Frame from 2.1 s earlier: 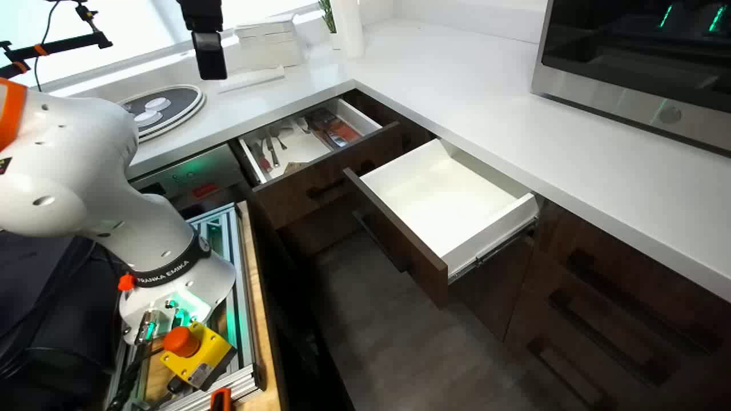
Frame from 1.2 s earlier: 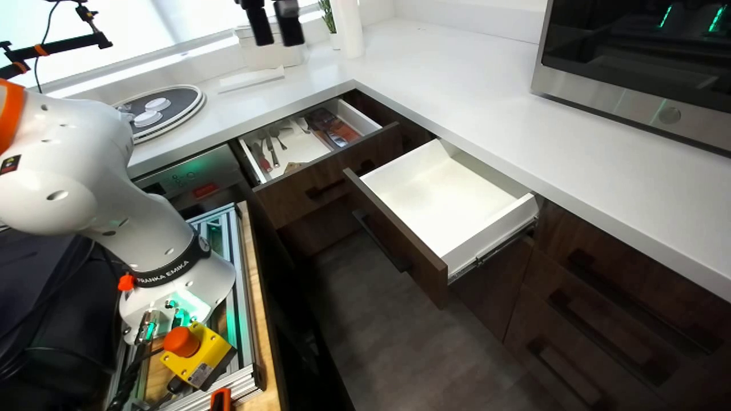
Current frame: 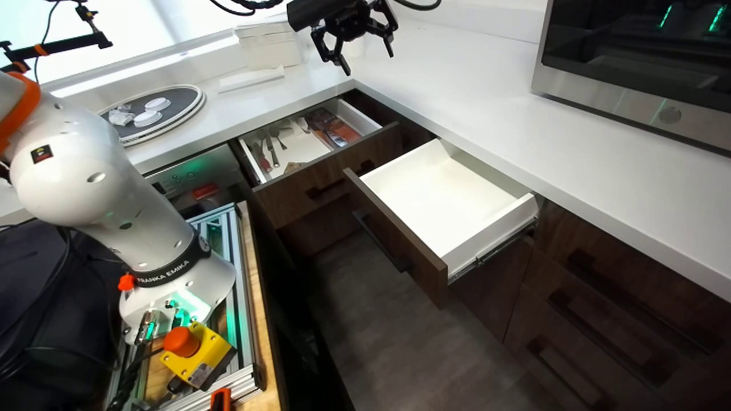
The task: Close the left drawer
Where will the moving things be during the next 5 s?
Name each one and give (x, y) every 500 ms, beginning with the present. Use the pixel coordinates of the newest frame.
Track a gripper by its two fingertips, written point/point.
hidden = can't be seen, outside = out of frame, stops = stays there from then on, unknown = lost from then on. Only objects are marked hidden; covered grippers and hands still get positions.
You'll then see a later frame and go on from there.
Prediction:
dark wooden cutlery drawer: (319, 159) (319, 159) (319, 159) (319, 159) (319, 159) (319, 159) (317, 157) (315, 155) (313, 153) (307, 146) (303, 141)
gripper: (390, 56)/(351, 73) (374, 84)/(340, 98) (372, 90)/(339, 103) (371, 100)/(339, 112) (374, 122)/(354, 131) (377, 135)/(373, 137) (377, 141)/(377, 141) (376, 138)/(376, 138) (370, 131)/(370, 131) (364, 121)/(364, 121) (356, 109)/(356, 109)

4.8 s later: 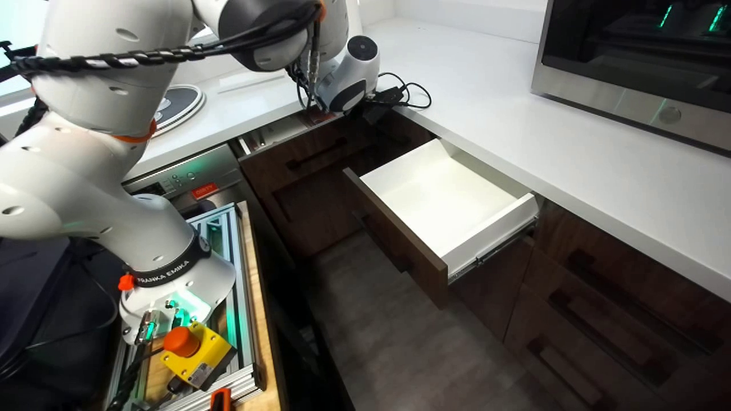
gripper: (359, 115)/(359, 115) (355, 101)/(355, 102) (354, 102)/(354, 102) (340, 106)/(340, 106) (323, 116)/(323, 116) (314, 128)/(314, 128) (320, 132)/(320, 132) (328, 124)/(327, 124) (329, 116)/(329, 116) (327, 112)/(327, 112) (316, 113)/(316, 113)

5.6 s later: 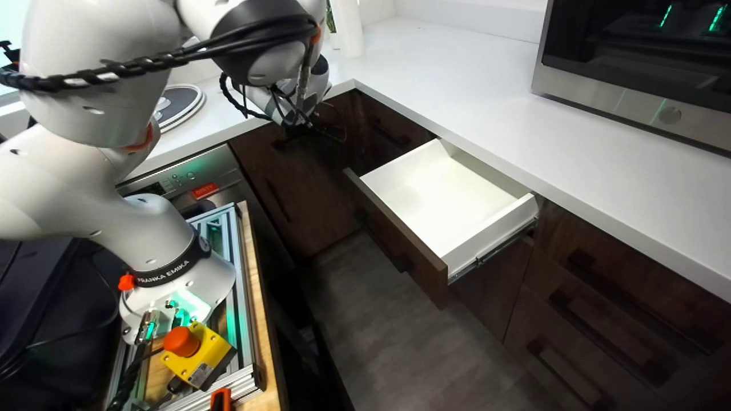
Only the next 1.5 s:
gripper: (296, 127)/(296, 127) (280, 127)/(272, 124) (252, 102)/(224, 86) (234, 89)/(201, 67)

